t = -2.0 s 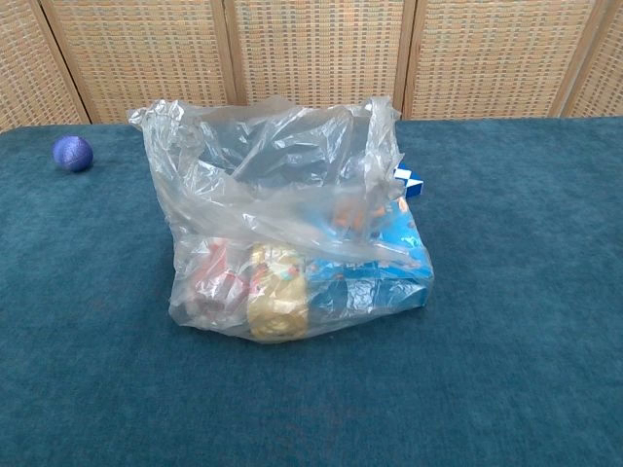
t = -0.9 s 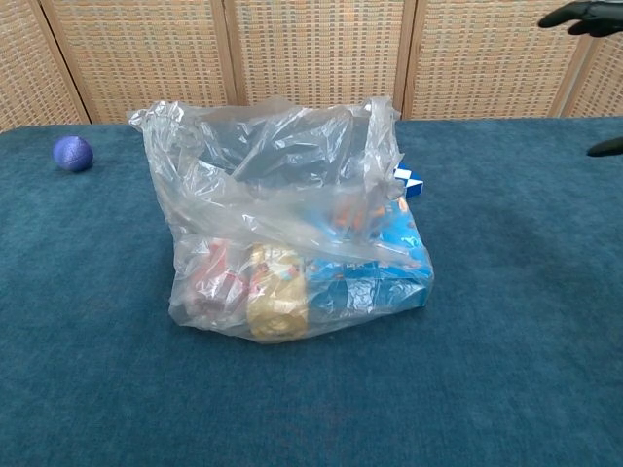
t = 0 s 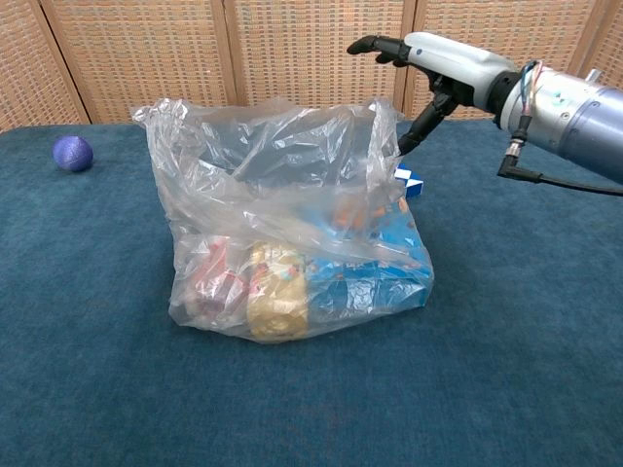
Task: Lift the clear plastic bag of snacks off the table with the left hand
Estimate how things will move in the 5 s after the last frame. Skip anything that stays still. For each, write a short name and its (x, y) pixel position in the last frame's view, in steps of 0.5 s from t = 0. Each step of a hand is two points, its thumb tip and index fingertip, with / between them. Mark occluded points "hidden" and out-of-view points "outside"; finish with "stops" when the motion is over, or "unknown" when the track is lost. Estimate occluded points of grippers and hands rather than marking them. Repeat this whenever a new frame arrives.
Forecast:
clear plastic bag of snacks: (289, 218) (284, 214) (284, 212) (290, 208) (291, 208) (291, 207) (294, 207) stops
left robot hand: outside outside outside outside outside (41, 169)/(120, 116) (65, 131)/(159, 128) (24, 110)/(135, 130) (19, 86)/(127, 127) (67, 68)/(163, 118) (69, 66)/(167, 120)
right robot hand: (376, 163)/(349, 51) (298, 108)/(297, 0) (290, 83)/(300, 0) (335, 22)/(336, 0) (344, 21)/(349, 0) (348, 18)/(352, 0) (346, 14)/(350, 0) (351, 16)/(355, 0) (349, 17)/(353, 0) (348, 13)/(352, 0) (354, 2)/(357, 0)

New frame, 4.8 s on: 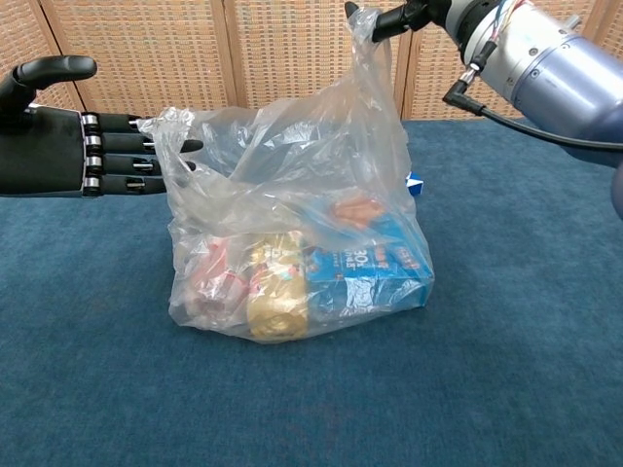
clear plastic bag of snacks: (297, 206) (295, 202) (296, 202) (300, 204) (302, 204) (299, 199) (301, 198) (299, 196) (296, 191) stops
left robot hand: (93, 66)/(185, 122) (31, 65)/(139, 119) (49, 62)/(151, 122) (91, 47)/(186, 117) (134, 39)/(224, 118) (147, 44)/(234, 128) (170, 8)/(262, 66) (182, 0)/(278, 39) (199, 0)/(301, 24) (224, 0)/(330, 20) (253, 0)/(356, 32)
right robot hand: (349, 4)/(352, 0) (361, 0)/(365, 0) (359, 0)/(363, 0) (355, 0)/(359, 0) (355, 0)/(359, 0) (363, 0)/(367, 0) (367, 0)/(371, 0) outside outside outside outside

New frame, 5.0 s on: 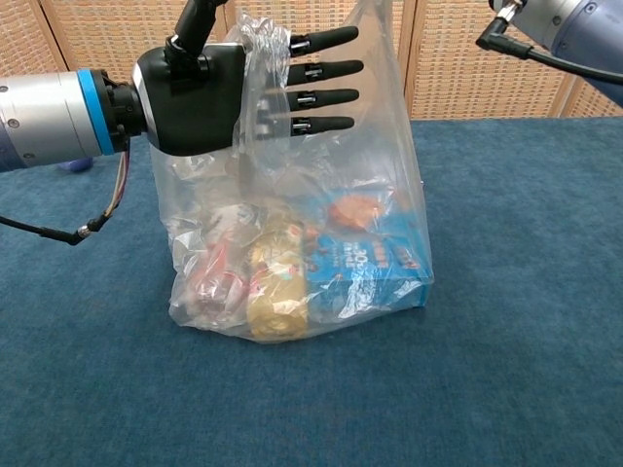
clear plastic bag of snacks: (296, 189) (297, 186) (298, 186) (300, 186) (304, 187) (307, 188) (312, 186) (317, 185) stops
left robot hand: (253, 0)/(356, 32) (260, 0)/(364, 6) (269, 0)/(371, 1) (292, 0)/(391, 0) (319, 0)/(416, 1) (342, 0)/(436, 3) (360, 0)/(448, 2) (375, 0)/(458, 0) (387, 0)/(464, 0) (389, 0)/(463, 0) (385, 0)/(456, 0)

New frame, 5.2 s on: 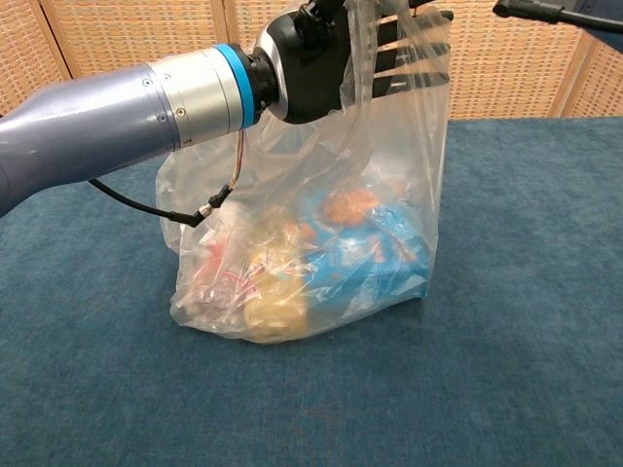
clear plastic bag of snacks: (313, 180) (310, 183) (310, 181) (308, 181) (307, 180) (308, 178) (308, 177) (309, 176) (310, 172) (306, 167) (303, 157)
left robot hand: (384, 0)/(450, 0) (422, 10)/(455, 13) (438, 53)/(453, 7) (452, 40)/(456, 0) (447, 35)/(450, 0) (445, 34)/(448, 0) (446, 25)/(446, 0) (446, 7)/(444, 0) (441, 1)/(438, 0) outside outside

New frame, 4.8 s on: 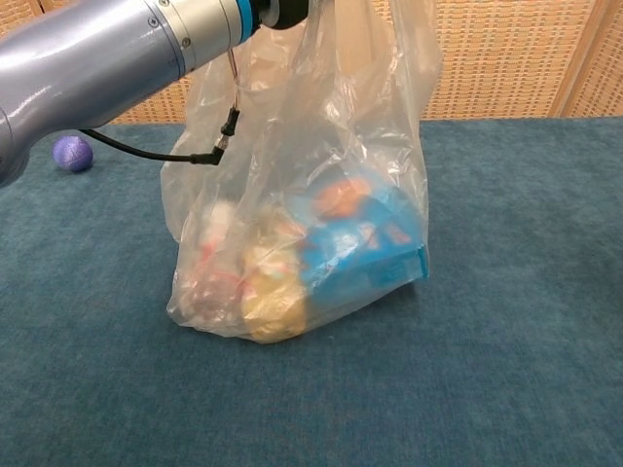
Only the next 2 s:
clear plastic bag of snacks: (303, 161) (303, 151) (311, 136) (348, 102) (255, 117)

